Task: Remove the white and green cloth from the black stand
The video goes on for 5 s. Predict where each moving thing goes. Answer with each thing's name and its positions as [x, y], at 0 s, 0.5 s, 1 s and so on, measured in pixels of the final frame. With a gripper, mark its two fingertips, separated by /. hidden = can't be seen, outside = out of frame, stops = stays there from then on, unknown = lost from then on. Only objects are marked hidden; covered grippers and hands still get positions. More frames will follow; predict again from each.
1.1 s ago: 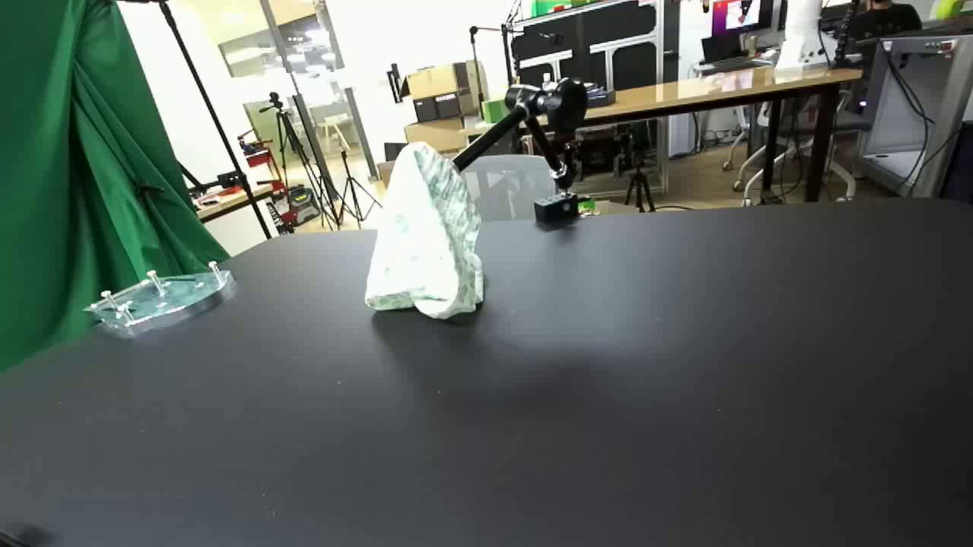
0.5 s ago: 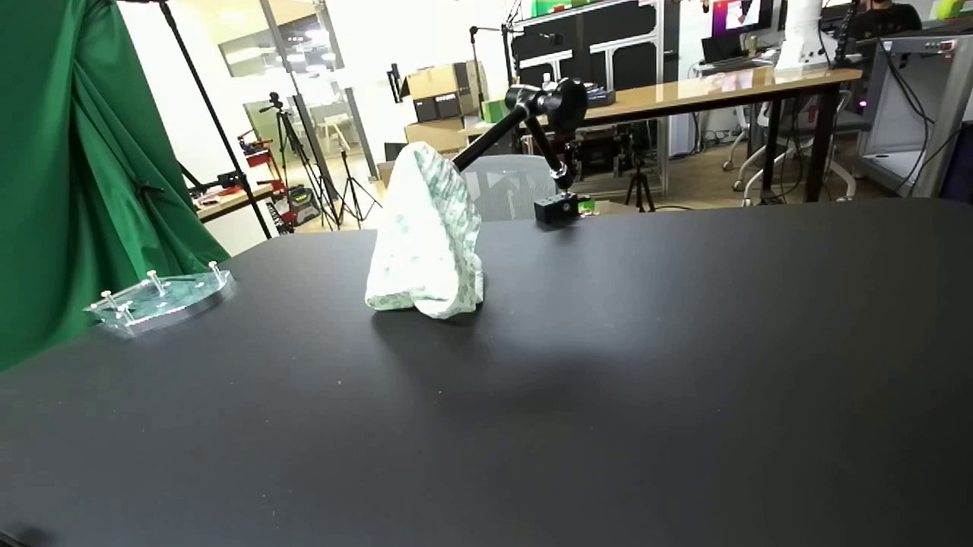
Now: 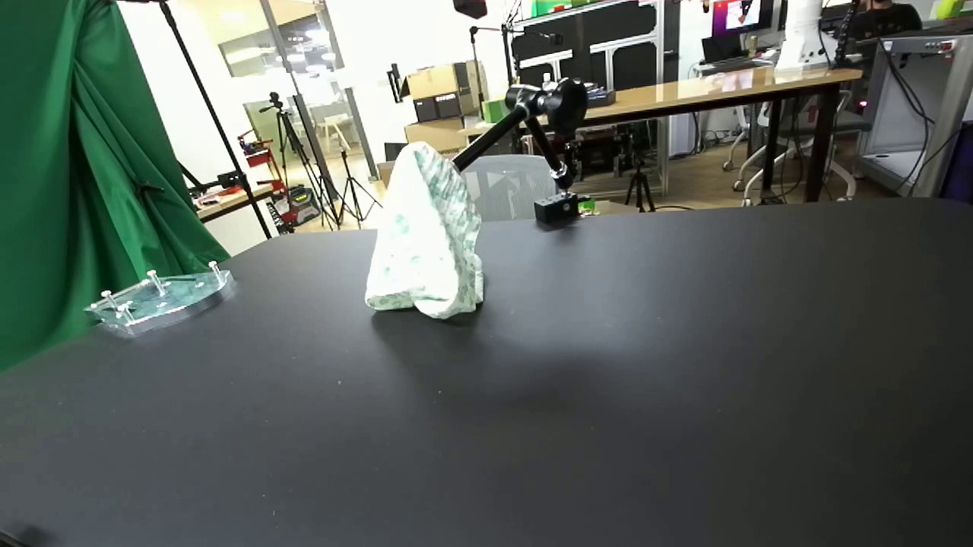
white and green patterned cloth: [426, 243] [426, 243] [426, 243] [426, 243] [426, 243] [424, 245] [421, 248] [412, 283] [403, 317] [407, 340] [418, 354]
black two-finger gripper: [477, 17]/[559, 0] [416, 116]/[503, 85] [362, 194]/[451, 158] [364, 210]/[443, 182] [395, 213]/[444, 195] [405, 207]/[429, 199] [400, 196]/[411, 193] [386, 237]/[397, 235] [372, 278]/[384, 277] [374, 294]/[406, 290] [386, 293]/[452, 285]

